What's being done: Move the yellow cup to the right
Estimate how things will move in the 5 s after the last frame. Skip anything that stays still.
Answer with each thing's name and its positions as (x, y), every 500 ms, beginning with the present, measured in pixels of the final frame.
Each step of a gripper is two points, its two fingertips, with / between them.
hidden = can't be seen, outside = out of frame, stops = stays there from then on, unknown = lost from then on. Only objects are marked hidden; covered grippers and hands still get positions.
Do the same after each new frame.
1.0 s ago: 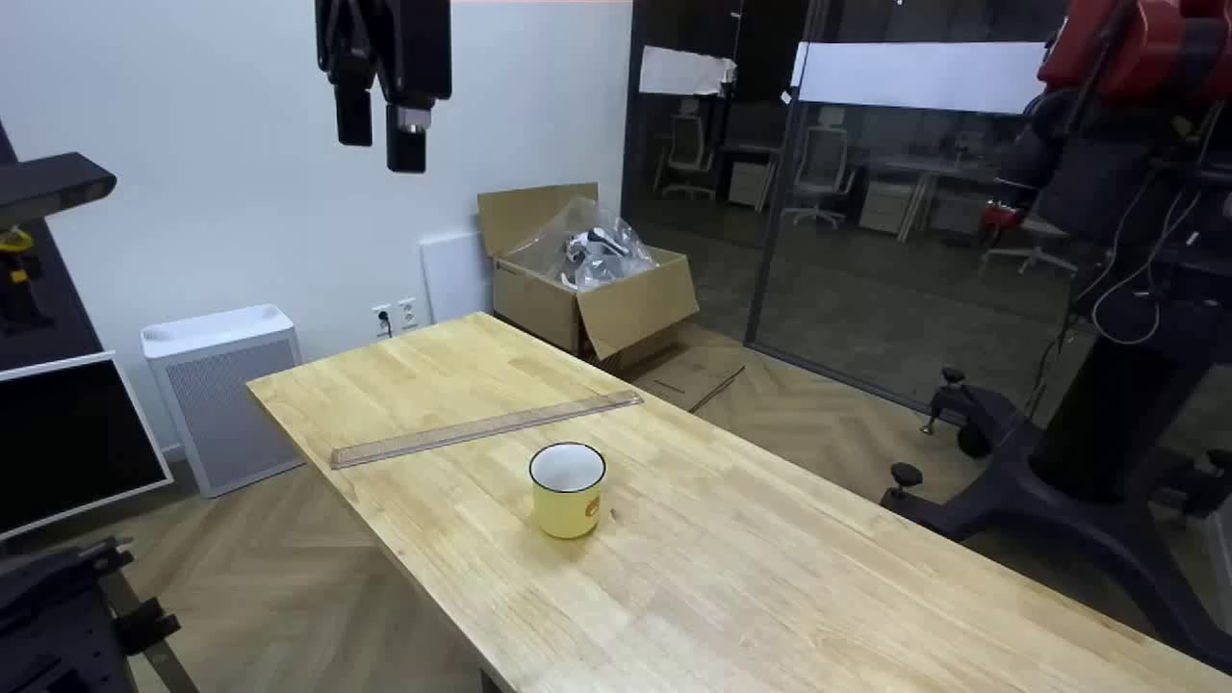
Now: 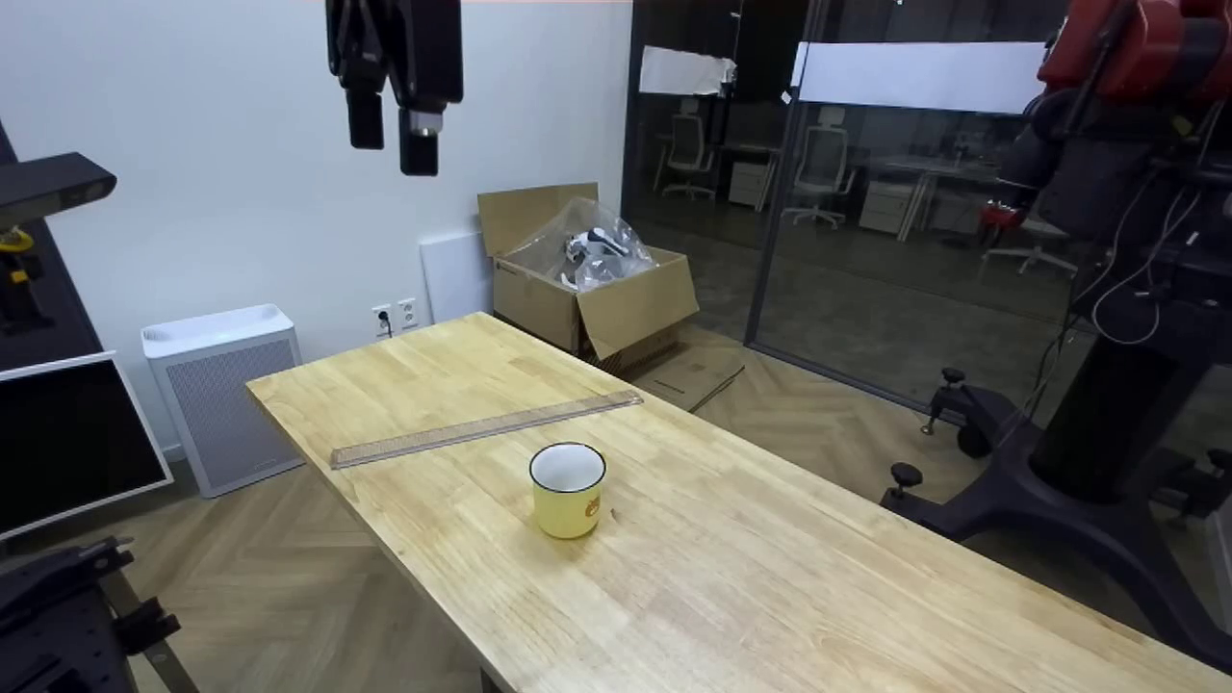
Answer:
gripper: (421, 169)/(372, 145) (573, 249)/(518, 220) (603, 377)/(551, 336) (586, 425)/(531, 386) (619, 426)/(560, 394) (620, 460)/(565, 428) (607, 482)/(556, 445) (602, 494)/(552, 454) (613, 509)/(563, 467) (630, 524)/(580, 482) (632, 529)/(585, 487)

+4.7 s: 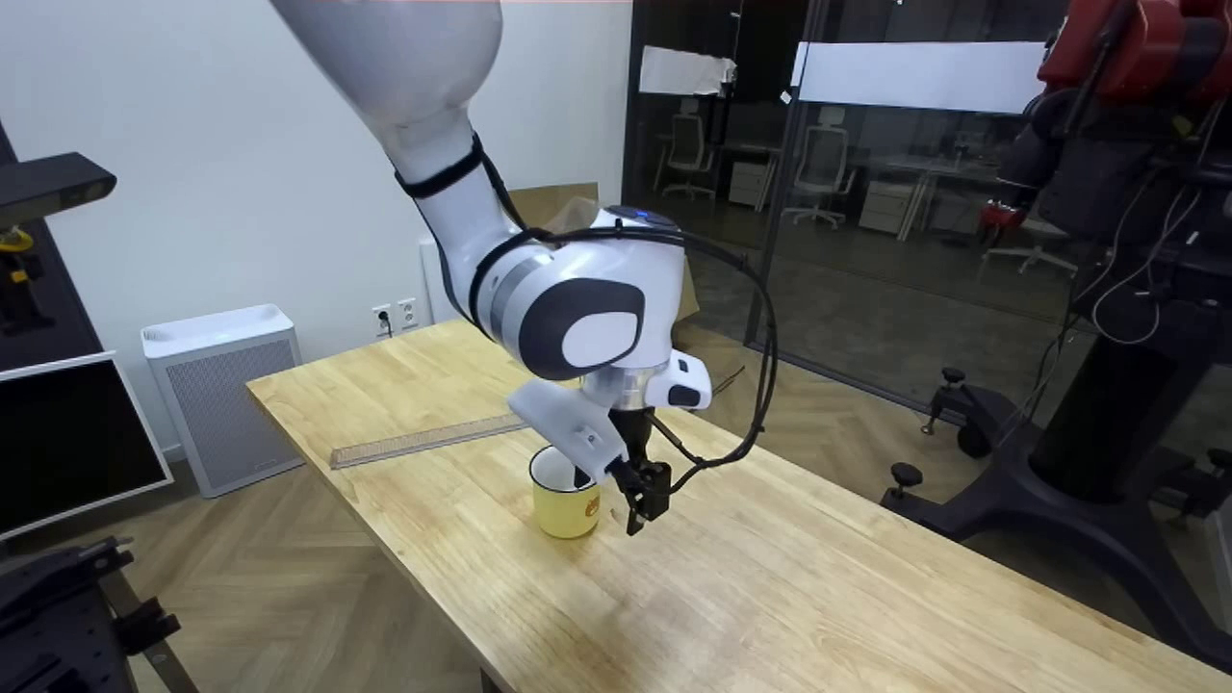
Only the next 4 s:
yellow cup: (568, 491) (568, 491) (568, 491) (570, 489) (607, 516) (642, 542) (655, 552) stops
gripper: (633, 528)/(584, 485) (624, 526)/(586, 493) (601, 511)/(588, 500) (594, 508)/(589, 504) (627, 535)/(622, 530) (663, 571)/(659, 565) (677, 592)/(668, 576) (705, 583)/(677, 535) (697, 522)/(662, 465)

